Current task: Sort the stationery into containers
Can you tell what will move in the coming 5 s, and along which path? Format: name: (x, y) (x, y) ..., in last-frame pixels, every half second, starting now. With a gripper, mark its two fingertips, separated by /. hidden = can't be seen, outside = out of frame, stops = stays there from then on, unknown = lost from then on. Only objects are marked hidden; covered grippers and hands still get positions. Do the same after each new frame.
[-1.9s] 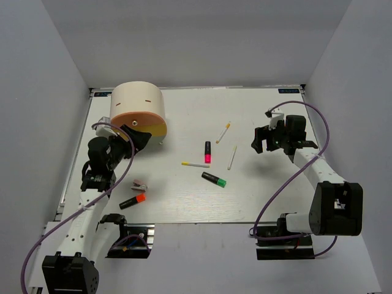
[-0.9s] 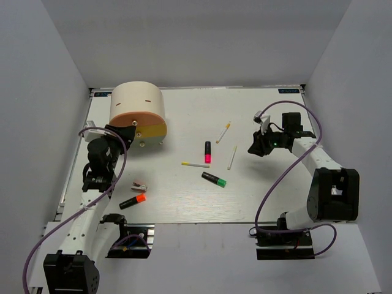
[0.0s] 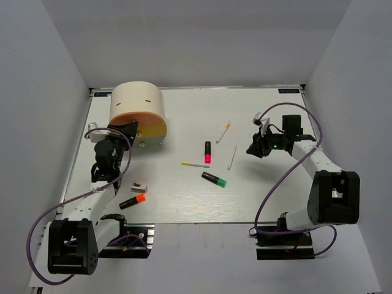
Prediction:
pink-capped black highlighter: (208, 152) (208, 152) (208, 152) (208, 152) (208, 152) (208, 152) (208, 152) (209, 151) (205, 142) (185, 109) (159, 104)
robot's left gripper: (133, 129)/(136, 122) (132, 125)/(134, 120) (133, 122)/(134, 119) (133, 134)/(134, 132) (132, 144)/(138, 134) (130, 150)/(141, 142) (135, 171)/(144, 164) (132, 185)/(139, 170) (134, 195)/(137, 178) (135, 199)/(138, 183) (136, 202)/(138, 185)
robot's right gripper: (246, 151)/(250, 147) (247, 151)/(250, 147) (246, 152)/(250, 148) (245, 156)/(251, 146) (243, 154)/(252, 144) (233, 145)/(235, 142) (206, 153)/(215, 148) (204, 154)/(215, 150) (206, 152)/(210, 150) (185, 112)/(187, 107) (157, 107)/(157, 101)

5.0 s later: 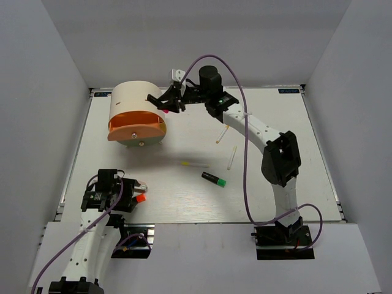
pink-capped black highlighter: (158, 104) (147, 110) (144, 115) hidden hidden hidden hidden hidden hidden hidden hidden
orange-capped black highlighter: (132, 202) (132, 202) (132, 202) (132, 202) (132, 202) (132, 202) (132, 202) (132, 201) (131, 200) (130, 191) (131, 159)
robot's left gripper: (136, 202)/(138, 185) (136, 202)/(139, 185) (137, 202)/(139, 184) (137, 202)/(139, 185) (136, 200)/(137, 191) (137, 201)/(138, 190) (137, 199)/(139, 190) (138, 207)/(139, 197) (138, 205)/(140, 194) (138, 199)/(139, 193) (137, 157)/(139, 152)
robot's right gripper: (157, 107)/(157, 101) (144, 113)/(143, 106) (142, 119)/(142, 112) (142, 119)/(142, 110) (174, 103)/(175, 100) (199, 114)/(200, 110) (210, 114)/(212, 111) (210, 117)/(212, 113) (213, 122)/(215, 118) (214, 125)/(217, 119) (213, 127)/(218, 119)

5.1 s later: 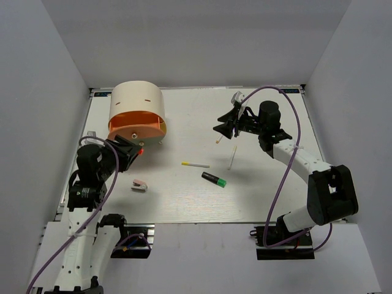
orange-capped black highlighter: (131, 153) (128, 122) (125, 110) (128, 108) (133, 113) (136, 119) (137, 118) (142, 121) stops
robot's left gripper: (138, 151)/(140, 147) (135, 115)/(136, 110) (132, 100)/(132, 94) (138, 110)/(138, 103) (143, 116)/(142, 109) (146, 123)/(146, 116) (147, 122)/(146, 114) (147, 122)/(146, 112) (153, 113)/(154, 98) (145, 125)/(159, 118) (135, 150)/(152, 143)
robot's right gripper: (213, 127)/(217, 119) (214, 129)/(218, 121) (214, 131)/(219, 123) (215, 133)/(219, 125) (216, 134)/(220, 126) (216, 134)/(221, 126) (217, 134)/(221, 126) (217, 135)/(222, 126) (215, 144)/(218, 133) (211, 179)/(213, 168) (212, 181)/(215, 173)

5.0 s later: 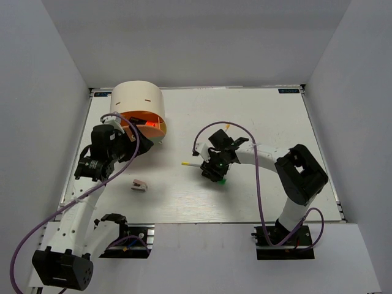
orange-capped black highlighter: (142, 122) (142, 122) (142, 122) (142, 122) (142, 122) (142, 122) (143, 122) (143, 121) (144, 117) (145, 114) hidden
green-capped black highlighter: (214, 178) (211, 166) (191, 138) (157, 113) (144, 115) (142, 124) (140, 124) (140, 123) hidden hidden hidden
robot's left gripper: (135, 150)/(152, 143) (134, 153)/(147, 146) (131, 157)/(143, 151) (130, 157)/(142, 150) (130, 154)/(142, 147) (129, 149)/(141, 144) (128, 143)/(141, 137) (128, 139)/(142, 134) (128, 135)/(142, 129) (128, 131)/(141, 125) (127, 131)/(139, 123)
robot's right gripper: (212, 181)/(215, 173) (217, 180)/(218, 175) (190, 134)/(190, 128) (155, 116)/(155, 110) (142, 117)/(142, 111) (141, 119)/(142, 110) (168, 101)/(168, 100) (199, 126)/(200, 126) (209, 132)/(210, 131) (213, 135)/(214, 134) (215, 137)/(216, 135)

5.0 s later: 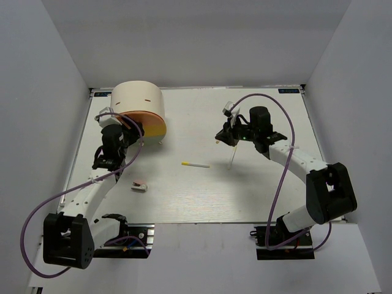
robot's left gripper: (126, 131)/(139, 123) (127, 130)/(139, 122) (133, 134)/(138, 130) (136, 141)/(140, 136) (135, 137)/(138, 131) (135, 136)/(138, 130) (137, 134)/(138, 131) (136, 147)/(138, 141) (135, 152)/(142, 141) (128, 169)/(140, 155) (125, 179)/(137, 163)
robot's right gripper: (215, 137)/(216, 135) (216, 137)/(217, 136) (217, 141)/(218, 139) (218, 142)/(219, 141) (220, 142)/(221, 141) (221, 143)/(222, 141) (222, 143)/(223, 141) (216, 151)/(224, 138) (214, 148)/(215, 143) (201, 172)/(200, 163) (197, 170)/(197, 162)

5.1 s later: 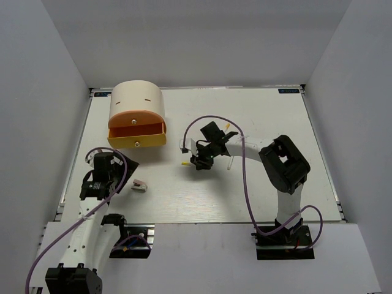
yellow-capped white pen: (195, 165) (195, 166) (179, 144) (156, 121) (144, 119) hidden hidden hidden hidden hidden hidden
robot's left gripper: (125, 180)/(137, 164) (126, 181)/(137, 166) (129, 180)/(140, 165) (129, 179)/(140, 165) (129, 179)/(140, 165) (130, 179)/(141, 165) (141, 166)/(147, 160) (165, 143)/(170, 143) (210, 119)/(222, 122) (216, 122)/(223, 124) (223, 136)/(230, 139)
robot's right gripper: (197, 169)/(197, 163) (198, 169)/(198, 169) (179, 136)/(179, 136) (156, 122)/(156, 122) (145, 119)/(145, 118) (148, 130)/(148, 122) (174, 114)/(174, 114) (222, 122)/(224, 120) (239, 121)/(239, 121) (254, 126)/(254, 126) (254, 130)/(255, 130)

